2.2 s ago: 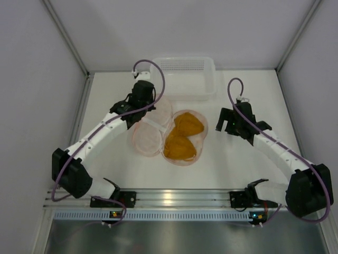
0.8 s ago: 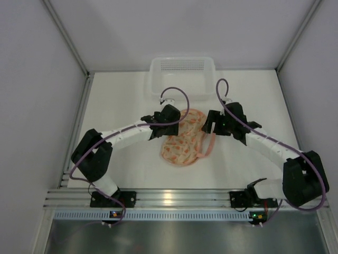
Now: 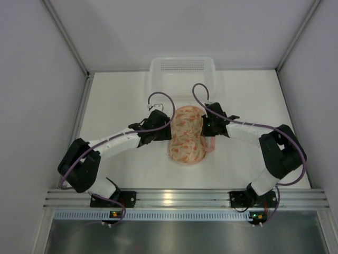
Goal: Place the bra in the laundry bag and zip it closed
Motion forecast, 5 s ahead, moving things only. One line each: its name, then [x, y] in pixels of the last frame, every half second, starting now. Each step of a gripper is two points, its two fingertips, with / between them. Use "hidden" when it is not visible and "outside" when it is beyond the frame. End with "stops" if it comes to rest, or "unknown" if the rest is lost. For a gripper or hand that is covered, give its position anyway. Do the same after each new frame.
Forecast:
floral mesh laundry bag: [189, 135] [169, 138] [171, 131] [177, 129] [180, 129] [181, 129] [181, 129] [181, 129] [180, 127] [179, 128] [179, 137]
robot's left gripper: [159, 136]/[171, 135] [152, 136]/[164, 135] [147, 142]/[159, 140] [150, 142]/[162, 140] [156, 138]/[168, 137] [170, 134]/[182, 137] [182, 140]/[193, 146] [172, 139]/[185, 143] [156, 121]/[169, 121] [167, 127]/[174, 127] [172, 147]/[177, 148]
robot's right gripper: [202, 134]/[202, 134] [181, 135]/[181, 135] [178, 119]/[178, 119] [187, 116]/[187, 116] [196, 127]/[203, 125] [209, 146]/[209, 146] [199, 140]/[199, 140] [201, 141]/[201, 141] [191, 127]/[191, 127] [188, 126]/[188, 126] [184, 127]/[184, 127]

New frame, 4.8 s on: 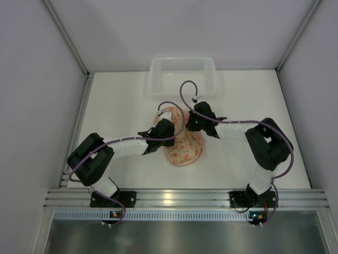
floral mesh laundry bag: [180, 137] [175, 139] [173, 141] [172, 140] [171, 139] [169, 138] [166, 138] [164, 139] [162, 139] [163, 138] [157, 137]
robot's left gripper: [169, 140]/[174, 140] [173, 153]/[179, 154] [163, 142]/[174, 143] [174, 141]/[188, 144] [166, 148]/[180, 149] [164, 148]/[178, 146] [162, 149]/[176, 146] [162, 149]/[176, 148] [159, 151]/[172, 150] [157, 150]/[172, 148] [158, 147]/[173, 142]
robot's right gripper: [186, 126]/[186, 126] [173, 124]/[173, 124] [182, 111]/[185, 111] [209, 138]/[219, 138] [197, 166]/[204, 163] [188, 159]/[194, 157] [190, 156]/[191, 156] [192, 154]/[192, 154] [197, 150]/[197, 150] [193, 154]/[193, 154] [182, 154]/[182, 154]

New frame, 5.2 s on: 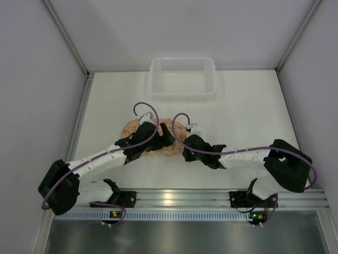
floral mesh laundry bag: [155, 137] [155, 136] [156, 136] [160, 133] [161, 129] [156, 127] [155, 127] [158, 125] [154, 127] stops
robot's left gripper: [159, 144]/[174, 139] [164, 151]/[176, 143] [160, 152]/[171, 141] [150, 147]/[161, 136] [149, 140]/[163, 132] [154, 145]/[165, 134] [164, 146]/[173, 134] [167, 147]/[176, 135] [160, 149]/[169, 136] [159, 148]/[168, 135] [150, 138]/[162, 128]
robot's right gripper: [183, 153]/[183, 153] [183, 153]/[183, 153] [187, 153]/[187, 153] [189, 153]/[189, 153] [177, 154]/[177, 154] [174, 153]/[174, 153] [174, 154]/[174, 154] [175, 153]/[175, 153] [181, 146]/[181, 146] [185, 141]/[185, 141] [178, 151]/[178, 151]

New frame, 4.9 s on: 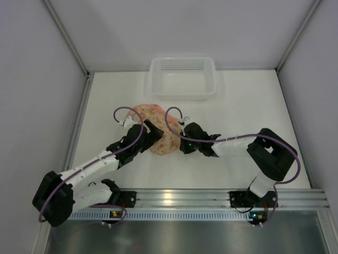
floral mesh laundry bag: [155, 129] [147, 128] [147, 127] [150, 127] [153, 128] [157, 130] [158, 129] [161, 128] [164, 128] [166, 129] [166, 133]
robot's left gripper: [150, 142]/[163, 132] [153, 146]/[165, 135] [156, 153]/[165, 140] [151, 153]/[159, 139] [146, 154]/[154, 140] [142, 149]/[154, 137] [149, 152]/[161, 141] [154, 152]/[164, 140] [153, 153]/[162, 140] [149, 153]/[158, 139] [142, 152]/[152, 138]
robot's right gripper: [180, 148]/[180, 148] [167, 152]/[167, 152] [168, 153]/[168, 153] [174, 146]/[174, 146] [177, 142]/[177, 142] [176, 151]/[176, 151] [160, 153]/[160, 153] [167, 154]/[167, 154] [176, 145]/[176, 145] [184, 139]/[184, 139] [193, 137]/[193, 137]

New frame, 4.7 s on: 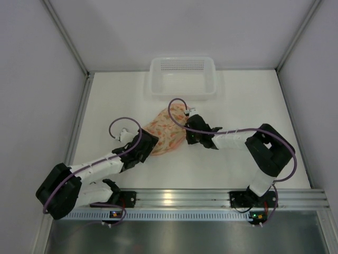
floral mesh laundry bag: [166, 130] [166, 136] [166, 135] [158, 129] [153, 128] [151, 128] [151, 127] [151, 127] [152, 126] [147, 125] [142, 124]
robot's left gripper: [147, 152]/[156, 139] [136, 151]/[146, 138] [133, 141]/[145, 130] [134, 124]/[148, 114] [149, 134]/[162, 124] [160, 142]/[172, 131] [160, 143]/[170, 131] [151, 147]/[160, 133] [138, 143]/[148, 131] [130, 130]/[142, 119] [137, 140]/[146, 127]
robot's right gripper: [188, 138]/[188, 138] [196, 138]/[196, 138] [195, 147]/[195, 147] [180, 147]/[180, 147] [170, 151]/[170, 151] [170, 150]/[170, 150] [173, 149]/[173, 149] [182, 139]/[182, 139] [180, 139]/[180, 139] [165, 144]/[165, 144] [160, 143]/[160, 143]

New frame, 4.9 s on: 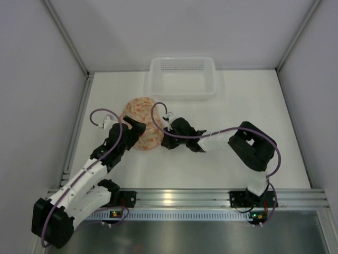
floral mesh laundry bag: [143, 124] [142, 123] [142, 122] [142, 122] [149, 124] [158, 126] [170, 128] stops
robot's left gripper: [135, 137]/[144, 125] [143, 140]/[150, 127] [148, 146]/[156, 132] [146, 147]/[152, 133] [144, 147]/[151, 133] [138, 140]/[150, 128] [130, 134]/[145, 125] [136, 139]/[148, 136] [139, 135]/[148, 134] [144, 131]/[144, 131] [143, 106]/[145, 106]
robot's right gripper: [161, 144]/[161, 144] [161, 143]/[161, 143] [161, 144]/[161, 144] [165, 140]/[165, 140] [167, 134]/[167, 134] [177, 133]/[177, 133] [196, 128]/[203, 125] [198, 126]/[210, 123] [202, 122]/[215, 120] [206, 116]/[219, 115] [206, 113]/[219, 111]

